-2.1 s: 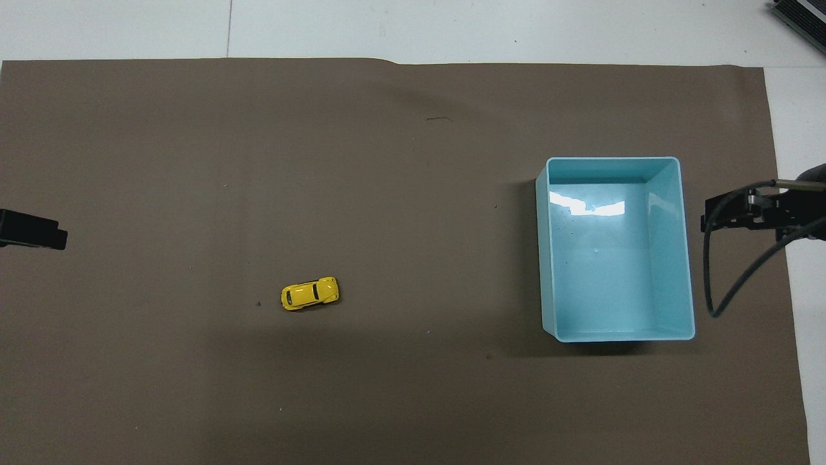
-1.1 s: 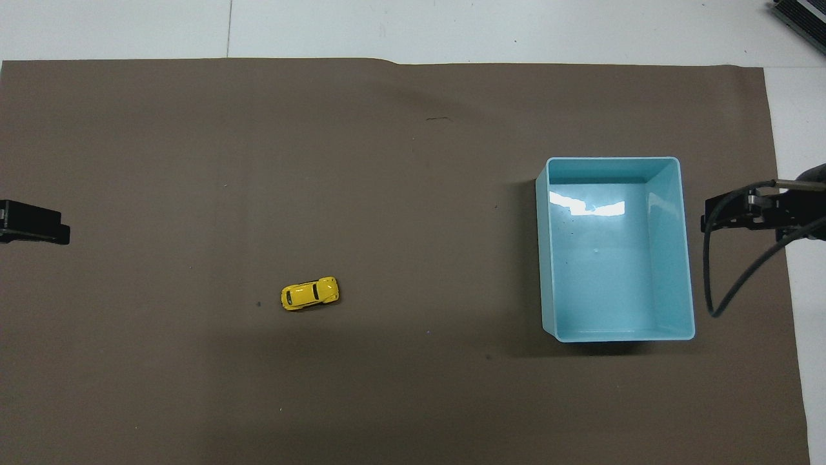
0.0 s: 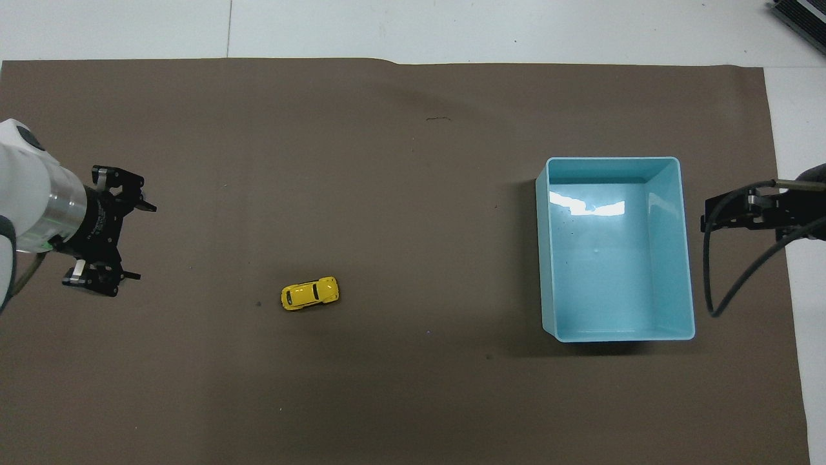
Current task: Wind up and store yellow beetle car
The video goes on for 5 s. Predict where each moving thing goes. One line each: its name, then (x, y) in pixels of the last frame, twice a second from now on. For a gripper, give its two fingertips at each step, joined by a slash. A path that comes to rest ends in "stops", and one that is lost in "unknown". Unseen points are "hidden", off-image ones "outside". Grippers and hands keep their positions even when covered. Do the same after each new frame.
yellow beetle toy car: (310, 293) (310, 293) (310, 293) (310, 293) (311, 292) (307, 293) (264, 288) (249, 286) (310, 280) (442, 263) (503, 254)
robot's left gripper: (148, 210)/(134, 272) (204, 226)/(211, 282) (276, 262)/(286, 311) (299, 268)/(313, 312) (309, 279)/(314, 302) (307, 281)/(310, 302) (262, 276)/(265, 298) (240, 275)/(242, 296) (224, 247)/(229, 294) (211, 219)/(219, 269) (184, 195)/(186, 249)

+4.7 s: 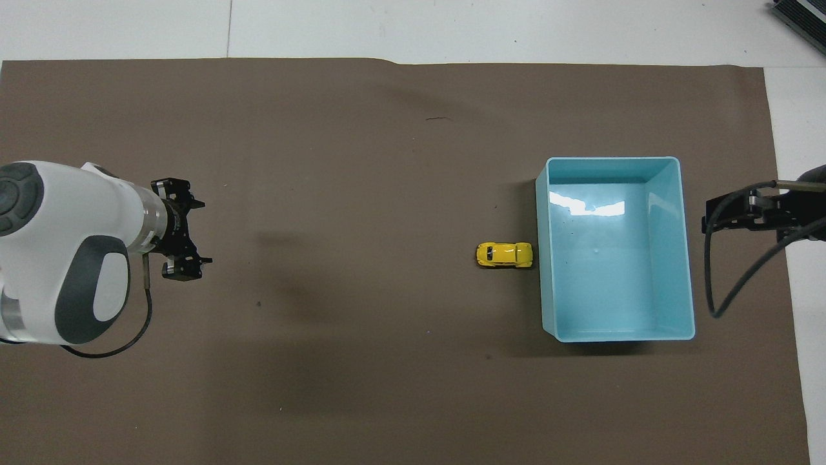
yellow beetle toy car: (505, 254) (502, 254) (501, 254) (501, 254) (501, 254) (501, 254) (501, 254) (503, 256) (498, 251) (508, 244) (531, 237)
robot's left gripper: (196, 206)/(204, 257) (182, 190)/(179, 246) (176, 186)/(150, 238) (173, 193)/(125, 231) (155, 217)/(93, 227) (116, 229)/(47, 231) (103, 230)/(30, 231) stops
robot's right gripper: (777, 235)/(707, 226) (763, 225)/(694, 219) (683, 218)/(622, 198) (614, 233)/(570, 191) (566, 246)/(544, 196) (520, 269)/(510, 220) (509, 280)/(504, 234) (507, 274)/(504, 248) (498, 263)/(495, 241) (509, 247)/(498, 225) (540, 243)/(519, 225)

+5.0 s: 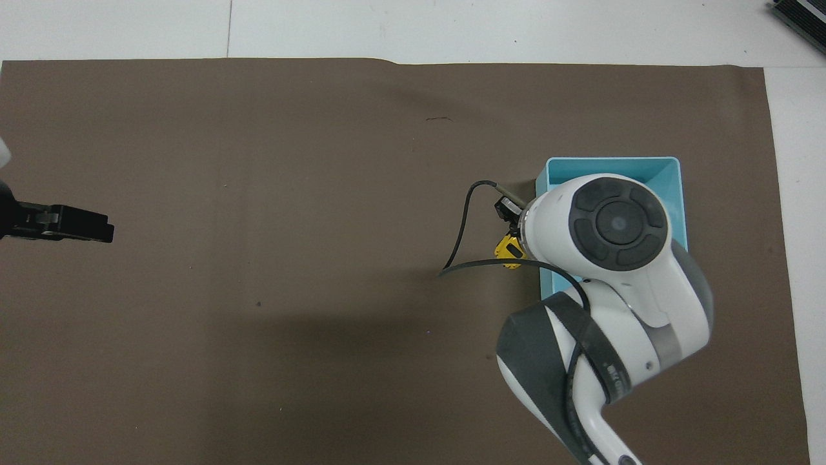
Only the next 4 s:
yellow beetle toy car: (528, 238) (620, 230) (645, 234) (622, 250) (601, 264) stops
robot's right gripper: (538, 243)/(517, 225) (627, 228)/(600, 221) (657, 230)/(631, 229) (633, 249)/(609, 249) (610, 262)/(589, 263) (615, 260)/(582, 263) (654, 248)/(603, 252) (716, 242)/(655, 243) (760, 252)/(689, 247)

